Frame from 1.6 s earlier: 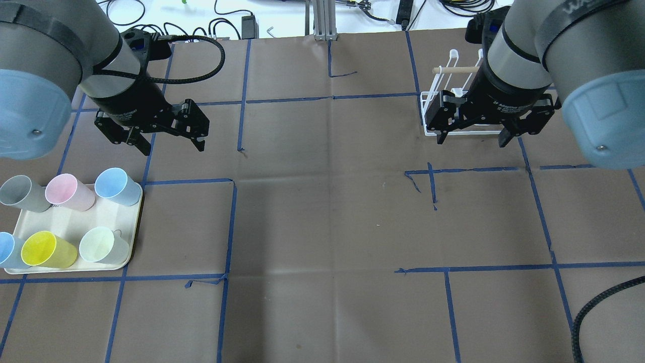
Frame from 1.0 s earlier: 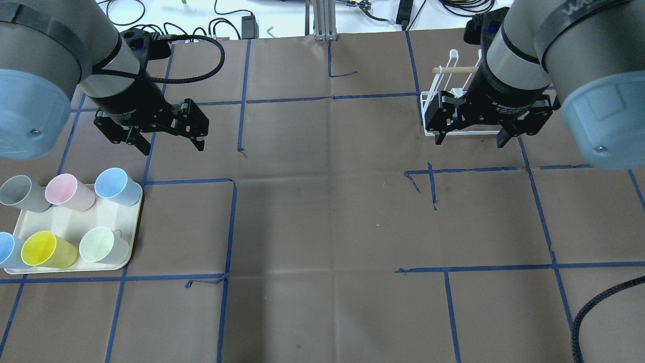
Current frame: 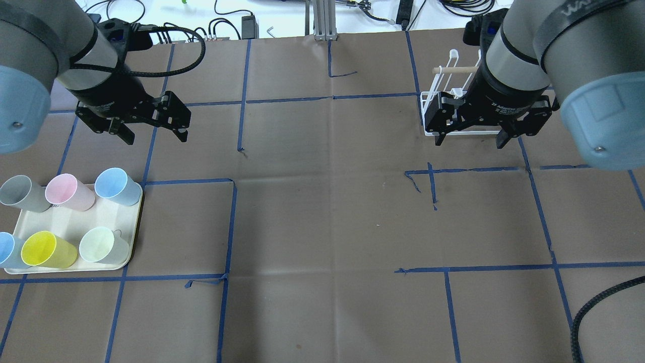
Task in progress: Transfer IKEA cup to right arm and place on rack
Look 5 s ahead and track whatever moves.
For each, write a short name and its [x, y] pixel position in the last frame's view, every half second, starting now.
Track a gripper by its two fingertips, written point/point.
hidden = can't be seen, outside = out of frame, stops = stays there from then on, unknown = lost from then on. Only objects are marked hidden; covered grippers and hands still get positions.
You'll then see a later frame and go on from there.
light blue cup: [119, 188] [119, 188] [119, 188] [119, 188] [119, 188] [119, 188] [118, 188] [118, 188] [117, 189] [97, 174] [78, 143]
robot's left gripper: [134, 141]/[182, 138] [80, 140]/[127, 137] [56, 146]/[102, 141] [52, 147]/[97, 144] [73, 163]/[115, 160] [102, 178]/[138, 175] [107, 182]/[143, 179] [114, 189]/[143, 186] [126, 187]/[130, 187] [110, 175]/[111, 175] [86, 138]/[87, 138]
robot's right gripper: [439, 141]/[494, 145] [439, 141]/[495, 145] [439, 142]/[494, 145] [439, 141]/[495, 144] [439, 142]/[494, 145] [439, 142]/[494, 145] [439, 142]/[494, 145] [439, 142]/[494, 145] [425, 128]/[477, 133] [383, 114]/[428, 122] [345, 93]/[384, 108]

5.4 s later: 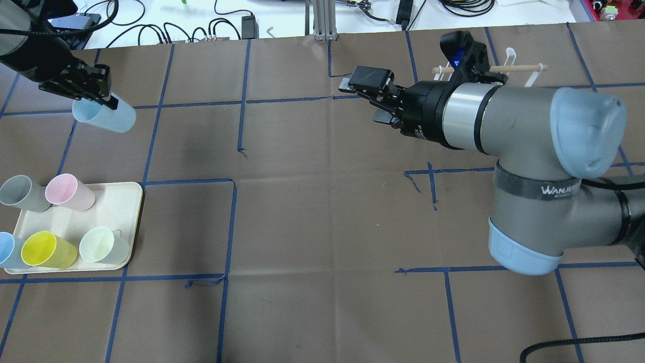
light blue cup: [104, 112] [183, 62] [234, 62] [277, 75] [295, 84] [312, 93] stops
robot's left gripper: [114, 105]/[116, 105] [188, 56]/[189, 55] [243, 43]/[244, 43] [280, 85]/[280, 86] [310, 104]/[310, 104] [314, 108]/[315, 109] stops
robot's right gripper: [343, 85]/[374, 114] [352, 93]/[366, 134] [360, 101]/[365, 145] [363, 103]/[367, 147] [369, 102]/[370, 148] [376, 100]/[375, 146] [378, 90]/[377, 137] [362, 93]/[364, 138] [351, 84]/[354, 130] [339, 81]/[343, 126] [329, 72]/[332, 118]

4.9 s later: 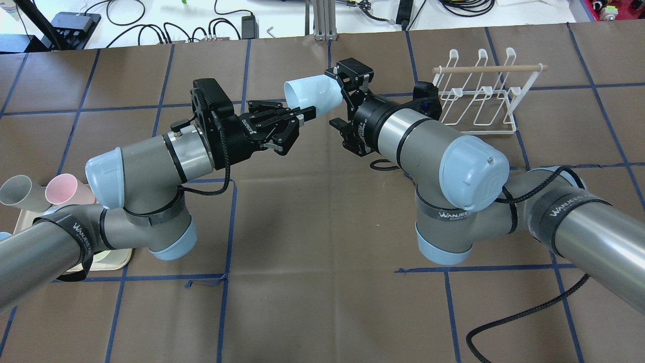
light blue cup: [313, 95] [313, 95] [313, 95] [311, 93] [309, 94] [319, 90] [360, 71] [402, 53] [432, 40] [451, 31] [467, 25]
robot's left gripper: [314, 110]/[315, 110] [314, 109]/[315, 110] [314, 109]/[315, 110] [314, 109]/[314, 110] [306, 102]/[316, 112] [271, 90]/[296, 109] [218, 74]/[242, 83] [188, 57]/[218, 52] [170, 56]/[210, 44] [145, 112]/[193, 101] [126, 153]/[178, 145]
robot's right gripper: [330, 73]/[334, 119] [319, 68]/[323, 113] [316, 67]/[321, 110] [314, 71]/[318, 105] [314, 73]/[317, 105] [315, 71]/[318, 103] [342, 44]/[347, 76] [399, 21]/[415, 45] [430, 21]/[455, 33] [450, 7]/[479, 11] [461, 10]/[490, 11]

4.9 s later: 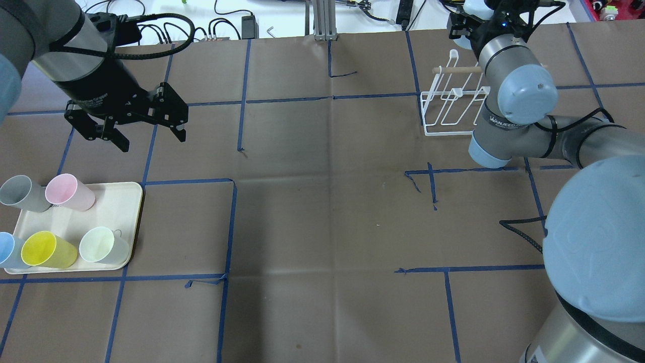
light blue cup: [468, 24] [464, 32] [459, 41] [458, 45] [449, 65] stops
pale greenish-white cup: [104, 246] [104, 246] [104, 246] [104, 246] [104, 246] [104, 246] [104, 246] [94, 244] [78, 218] [59, 159] [92, 98]
robot's left gripper: [130, 147]/[181, 138] [85, 197]/[136, 195] [47, 231]/[93, 233] [52, 231]/[94, 232] [81, 237]/[120, 235] [94, 243]/[132, 242] [92, 248]/[126, 247] [105, 248]/[109, 248] [91, 221]/[92, 221] [68, 159]/[69, 160] [91, 96]/[92, 95]
robot's right gripper: [461, 9]/[490, 10] [456, 20]/[485, 21] [448, 30]/[476, 30] [446, 34]/[473, 34] [442, 34]/[480, 35] [442, 31]/[480, 31] [441, 2]/[485, 1] [438, 1]/[486, 2] [414, 21]/[453, 43] [384, 40]/[405, 75] [379, 45]/[384, 87]

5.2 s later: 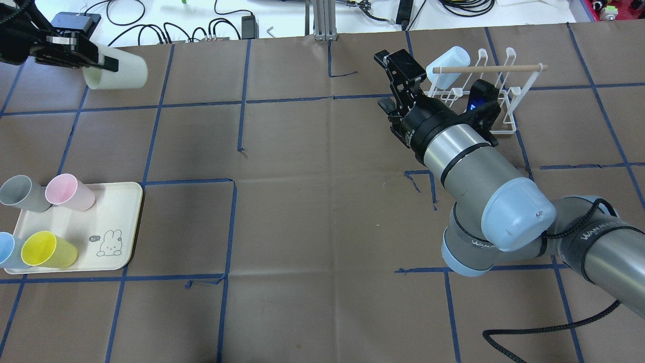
pale greenish-white cup: [115, 70] [196, 23] [246, 41] [286, 61] [305, 70] stops
robot's left gripper: [117, 66]/[118, 65] [195, 27]/[196, 27] [256, 53]/[256, 53] [289, 76]/[289, 77] [306, 84]/[306, 85] stops
robot's right gripper: [380, 55]/[382, 97] [381, 60]/[383, 102] [379, 62]/[382, 103] [376, 68]/[380, 110] [360, 64]/[362, 108] [342, 57]/[344, 103] [328, 52]/[331, 98] [319, 48]/[323, 94] [311, 41]/[316, 88] [309, 44]/[314, 85] [306, 50]/[310, 83]

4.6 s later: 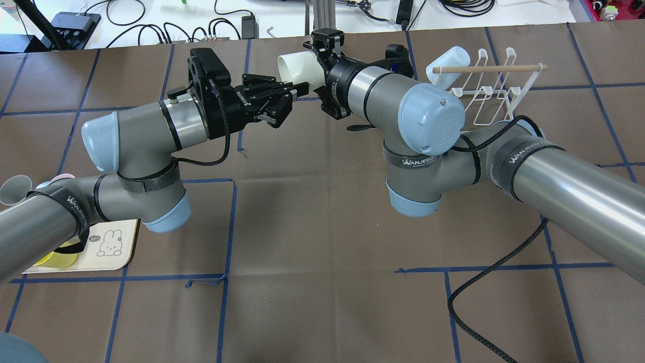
pale greenish-white cup: [306, 71] [303, 72] [302, 74] [314, 69] [369, 50] [436, 32] [486, 19] [516, 16] [519, 25] [521, 35] [510, 55]
robot's left gripper: [307, 85]/[308, 87] [305, 83]/[309, 87] [294, 76]/[311, 92] [251, 69]/[275, 87] [207, 54]/[232, 63] [176, 18]/[208, 11] [164, 30]/[206, 16] [147, 111]/[196, 101] [144, 152]/[193, 145] [138, 139]/[188, 133] [144, 135]/[194, 129]
robot's right gripper: [309, 45]/[313, 84] [306, 50]/[310, 83] [304, 52]/[309, 85] [311, 48]/[315, 81] [371, 21]/[381, 51] [439, 6]/[461, 22] outside outside [512, 13]/[539, 10] [507, 24]/[534, 21] [503, 30]/[533, 27]

